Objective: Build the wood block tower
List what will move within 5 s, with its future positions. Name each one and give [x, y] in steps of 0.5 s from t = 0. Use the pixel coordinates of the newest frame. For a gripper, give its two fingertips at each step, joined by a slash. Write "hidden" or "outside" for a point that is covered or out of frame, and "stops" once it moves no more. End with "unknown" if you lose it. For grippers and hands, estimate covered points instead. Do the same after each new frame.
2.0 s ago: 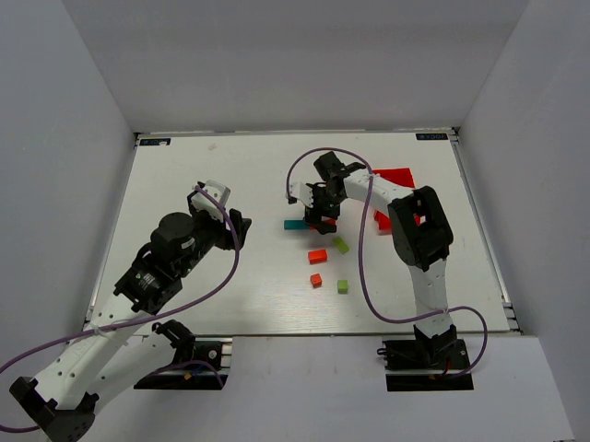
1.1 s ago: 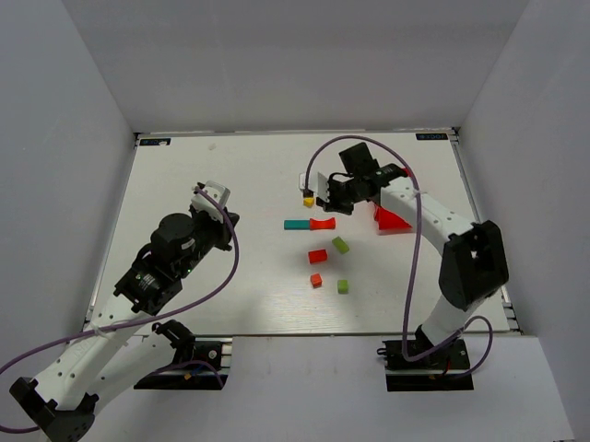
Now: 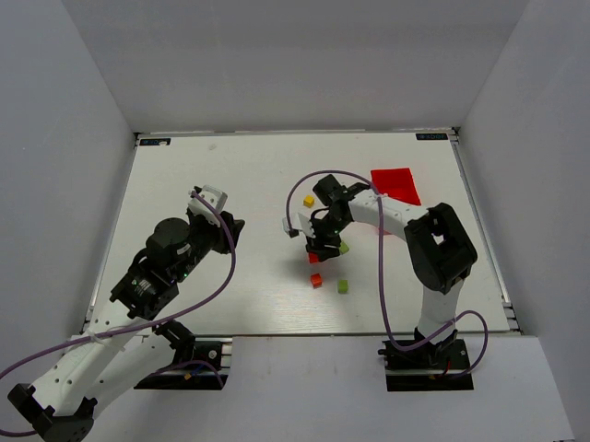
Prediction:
red rectangular block: [317, 256] [316, 254] [314, 251] [307, 234] [299, 220] stops
robot's right gripper: [320, 260]/[316, 244] [320, 257]/[318, 246] [318, 255]/[316, 248] [310, 237]/[310, 230] [301, 222]/[301, 215] [299, 223]/[300, 215] [301, 224]/[301, 217] stops

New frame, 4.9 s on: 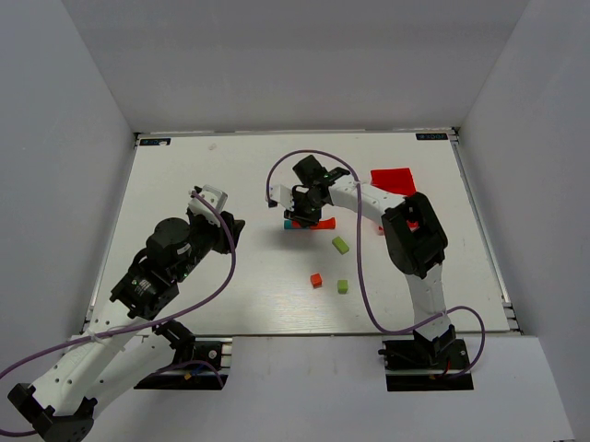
robot's right gripper: [303, 225]/[304, 218] [304, 225]/[304, 218] [304, 225]/[304, 217] [304, 225]/[304, 217] [304, 226]/[304, 215] [303, 229]/[303, 212] [304, 202]/[304, 197] [324, 263]/[320, 249] [319, 280]/[313, 263] [317, 284]/[312, 267] [317, 279]/[315, 271]

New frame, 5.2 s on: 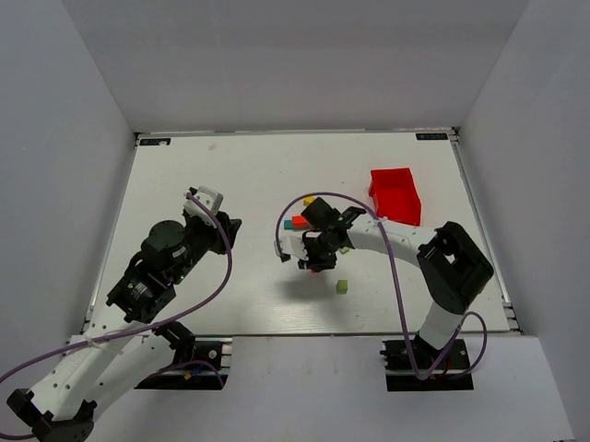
small red cube: [314, 267] hidden hidden [299, 214] stops
robot's right gripper: [316, 270]/[315, 261] [301, 218]/[301, 209] [300, 214]/[300, 206] [301, 218]/[301, 210] [301, 221]/[301, 213] [300, 221]/[299, 214] [301, 220]/[300, 212] [300, 216]/[299, 208] [301, 219]/[300, 212] stops

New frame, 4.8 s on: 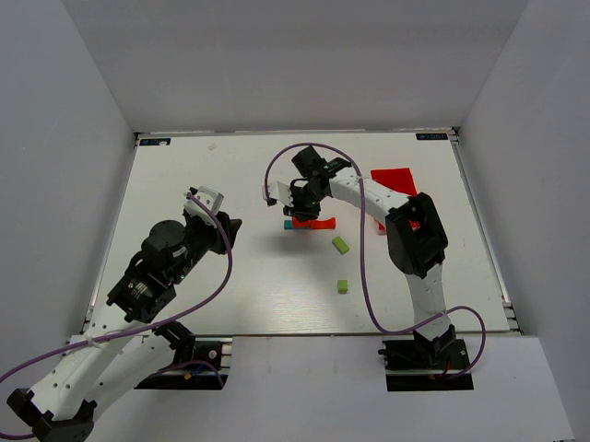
robot's right gripper: [301, 220]/[300, 213] [301, 220]/[300, 213] [301, 222]/[300, 211] [302, 225]/[300, 208] [306, 225]/[303, 199] [328, 208]/[334, 187] [315, 180]/[324, 168] [308, 189]/[316, 178] [308, 197]/[315, 187] [306, 203]/[313, 192] [306, 205]/[313, 195]

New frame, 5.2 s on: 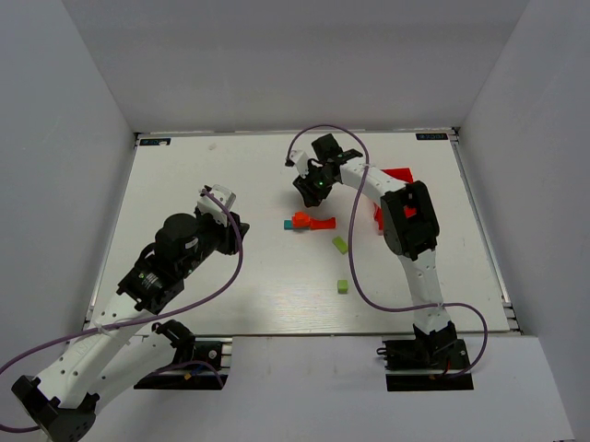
small yellow cube: [309, 201] [312, 197] [309, 186] [305, 203] [297, 207] [299, 212] stops
robot's right gripper: [308, 205]/[313, 196] [312, 203]/[316, 197] [309, 185]/[312, 179] [306, 207]/[307, 200] [298, 210]/[298, 203] [300, 215]/[300, 208] [301, 213]/[300, 206] [300, 214]/[300, 207] [301, 215]/[300, 208] [301, 216]/[300, 208] [302, 222]/[300, 203]

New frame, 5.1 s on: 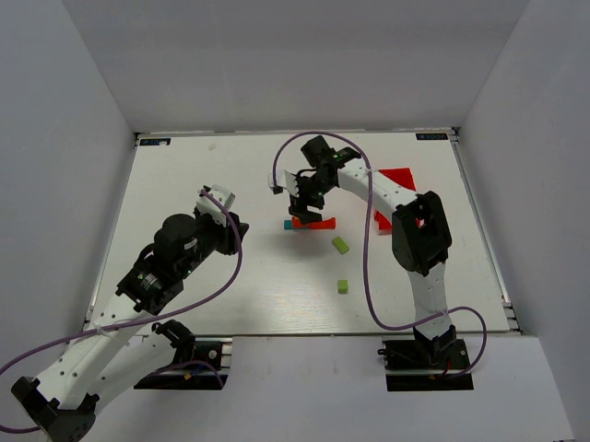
green rectangular block: [340, 244] [340, 244] [340, 244] [340, 244] [340, 244] [337, 239] [319, 208] [306, 203] [299, 210] stops
robot's right gripper: [302, 224]/[300, 201] [308, 218]/[306, 191] [335, 235]/[335, 235] [333, 253]/[345, 234] [338, 249]/[343, 243] [339, 248]/[342, 242] [320, 207]/[321, 199] [307, 208]/[306, 200] [301, 214]/[300, 207] stops

